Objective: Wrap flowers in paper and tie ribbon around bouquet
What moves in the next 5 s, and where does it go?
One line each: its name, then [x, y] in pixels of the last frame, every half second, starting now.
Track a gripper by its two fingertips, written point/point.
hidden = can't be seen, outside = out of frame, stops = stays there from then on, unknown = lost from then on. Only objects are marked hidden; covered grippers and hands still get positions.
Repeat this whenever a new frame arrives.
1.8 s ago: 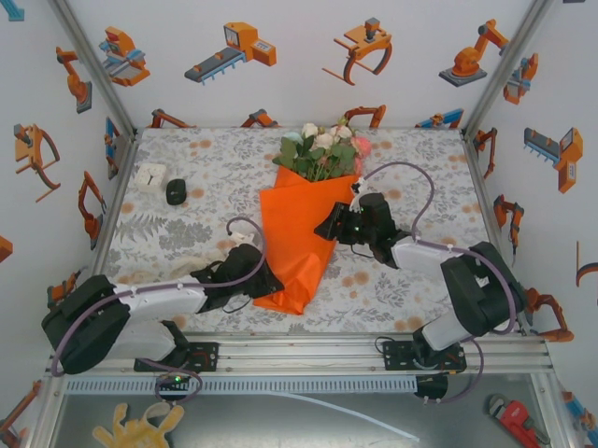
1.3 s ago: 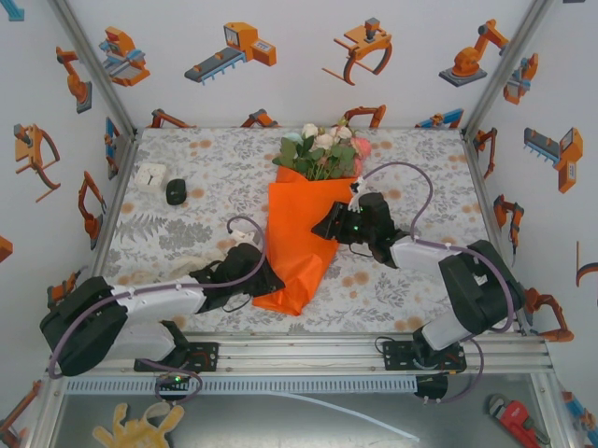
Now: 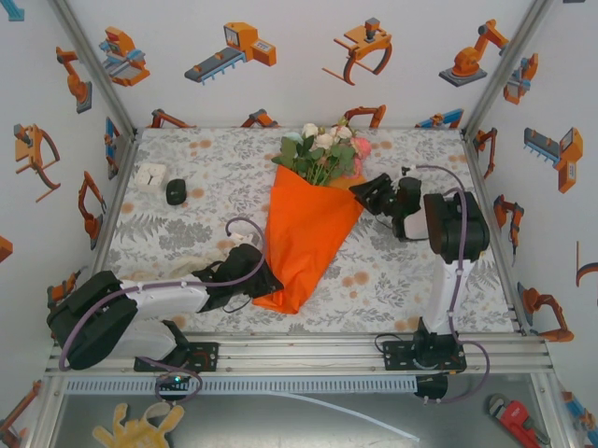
robot's left gripper: [276, 272]/[278, 271] [275, 272]/[277, 272] [275, 272]/[277, 271] [274, 273]/[280, 271] [272, 256]/[276, 255] [289, 273]/[292, 272] [287, 273]/[290, 272] [287, 273]/[290, 272] [287, 273]/[290, 272] [286, 274]/[289, 273] [275, 253]/[288, 250]
robot's right gripper: [364, 180]/[368, 188] [384, 170]/[390, 180] [300, 256]/[310, 260] [298, 280]/[306, 285] [298, 280]/[306, 285] [294, 280]/[302, 284] [296, 290]/[304, 294] [319, 241]/[326, 247] [337, 222]/[344, 229] [364, 184]/[368, 192] [371, 161]/[376, 169]

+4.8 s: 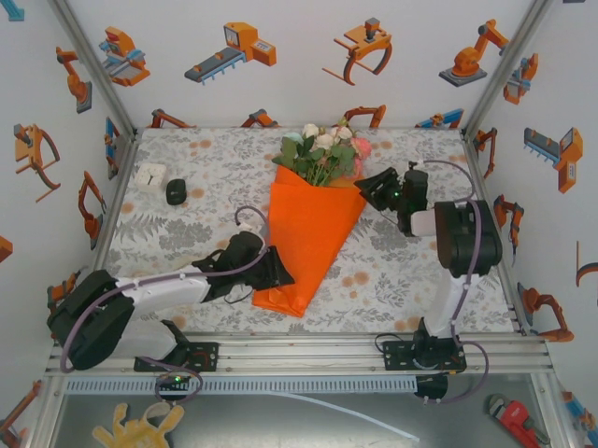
cream ribbon: [188, 275] [188, 275] [189, 275] [190, 274] [205, 271] [221, 267] [233, 263] [244, 259] [262, 249] [267, 248] [281, 247]
robot's left gripper: [279, 268]/[290, 265] [263, 242]/[277, 237] [204, 228]/[222, 221] [228, 238]/[242, 239] [253, 225]/[253, 225] [259, 209]/[259, 209] [225, 196]/[244, 204] [182, 247]/[206, 239] [172, 273]/[188, 258] [167, 280]/[181, 265] [170, 256]/[170, 256]
robot's right gripper: [369, 174]/[374, 183] [333, 181]/[341, 186] [307, 225]/[319, 225] [312, 223]/[326, 221] [294, 223]/[310, 215] [255, 237]/[263, 220] [253, 206]/[253, 206] [295, 192]/[295, 192] [328, 185]/[328, 185] [334, 191]/[334, 191] [356, 189]/[356, 189]

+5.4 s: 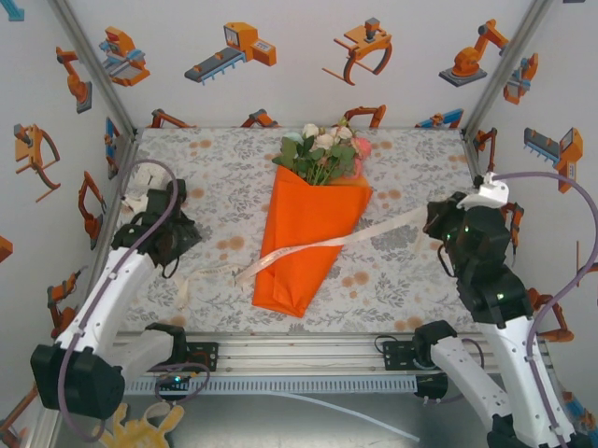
cream ribbon: [303, 248] [304, 276] [306, 278] [303, 279] [293, 278] [292, 279] [290, 284] [287, 296] [285, 306] [286, 306] [285, 311]
robot's left gripper: [165, 241]/[183, 228] [173, 268]/[196, 259] [187, 263]/[190, 261] [149, 256]/[149, 256] [142, 278]/[155, 262] [217, 210]/[237, 201] [240, 229]/[267, 221] stops
robot's right gripper: [444, 192]/[444, 192] [469, 213]/[469, 213] [480, 221]/[480, 221] [505, 261]/[505, 261] [473, 262]/[490, 285] [367, 223]/[381, 231] [286, 263]/[300, 255] [269, 278]/[270, 277] [269, 305]/[271, 303] [319, 280]/[335, 273] [323, 294]/[327, 292]

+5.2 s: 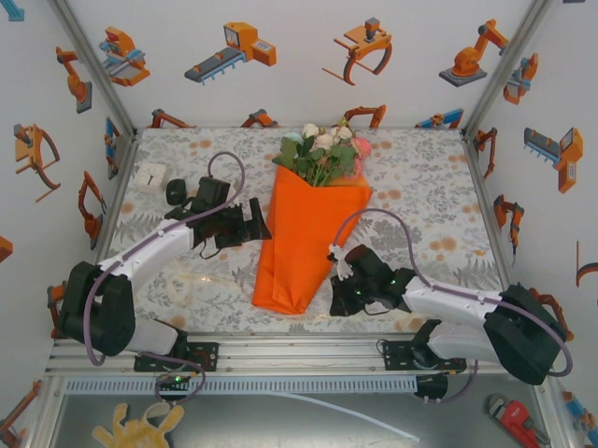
orange wrapping paper: [306, 235] [307, 234] [308, 233] [308, 231] [308, 243] [308, 255] [308, 259] stops
bunch of artificial flowers: [322, 153] [323, 152] [323, 152] [323, 151] [318, 161] [313, 170] stops
robot's left gripper: [239, 228]/[266, 222] [249, 229]/[275, 222] [262, 227]/[286, 220] [278, 227]/[284, 224] [284, 216]/[284, 216] [280, 249]/[280, 249] [267, 254]/[280, 248] [196, 260]/[214, 244] [179, 296]/[201, 272] [194, 276]/[199, 271] [193, 250]/[193, 250]
robot's right gripper: [327, 299]/[329, 298] [327, 271]/[344, 271] [321, 253]/[336, 260] [321, 241]/[330, 247] [328, 227]/[328, 227] [328, 261]/[328, 261] [340, 260]/[354, 266] [394, 276]/[410, 295] [396, 294]/[403, 304] [399, 281]/[399, 281] [416, 254]/[416, 254]

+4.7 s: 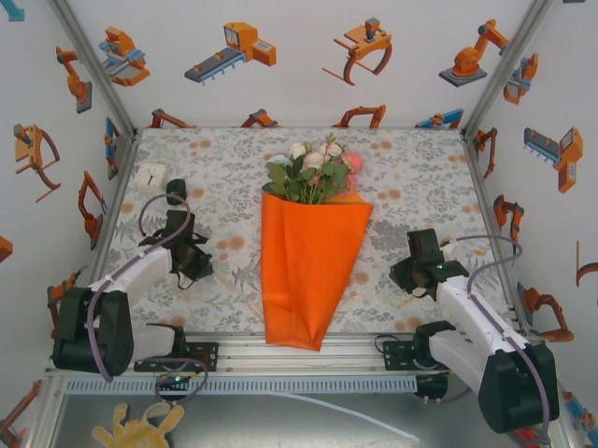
cream ribbon: [288, 311] [287, 305] [286, 300] [289, 276] [292, 252] [294, 252] [296, 252] [297, 252] [297, 252] [297, 252] [293, 247]
robot's left gripper: [198, 262]/[198, 262] [192, 250]/[192, 250] [190, 246]/[190, 246] [191, 246]/[191, 246] [190, 227]/[191, 226] [181, 230]/[197, 211] [161, 249]/[178, 228] [166, 249]/[183, 228] [172, 241]/[192, 222] [171, 248]/[192, 228] [164, 265]/[185, 245]
robot's right gripper: [406, 269]/[406, 269] [411, 254]/[417, 265] [412, 285]/[427, 313] [422, 282]/[422, 282] [436, 253]/[437, 254] [427, 236]/[437, 255] [436, 250]/[439, 256] [459, 233]/[470, 249] [457, 237]/[466, 251] [457, 238]/[459, 241] [427, 165]/[427, 165]

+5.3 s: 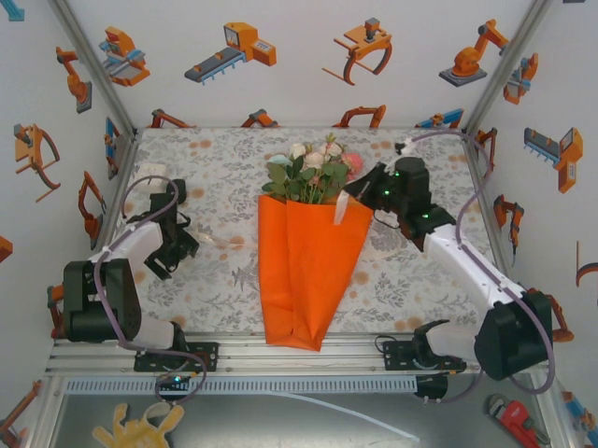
cream ribbon: [288, 243] [288, 243] [288, 243] [288, 243] [288, 240] [287, 239] [285, 239] [294, 237] [298, 228] stops
robot's left gripper: [160, 264]/[178, 247] [148, 256]/[161, 239] [157, 254]/[157, 253] [151, 270]/[162, 252] [158, 253]/[158, 253] [230, 202]/[230, 202] [239, 229]/[239, 229] [298, 221]/[298, 221] [338, 173]/[354, 182] [293, 152]/[317, 165] [263, 188]/[284, 200]
robot's right gripper: [357, 174]/[357, 174] [347, 178]/[347, 178] [353, 180]/[353, 180] [355, 179]/[355, 179] [358, 180]/[358, 180] [339, 179]/[339, 179] [246, 187]/[257, 190] [330, 178]/[346, 179] [361, 207]/[378, 210] [346, 212]/[363, 214] [309, 193]/[324, 194]

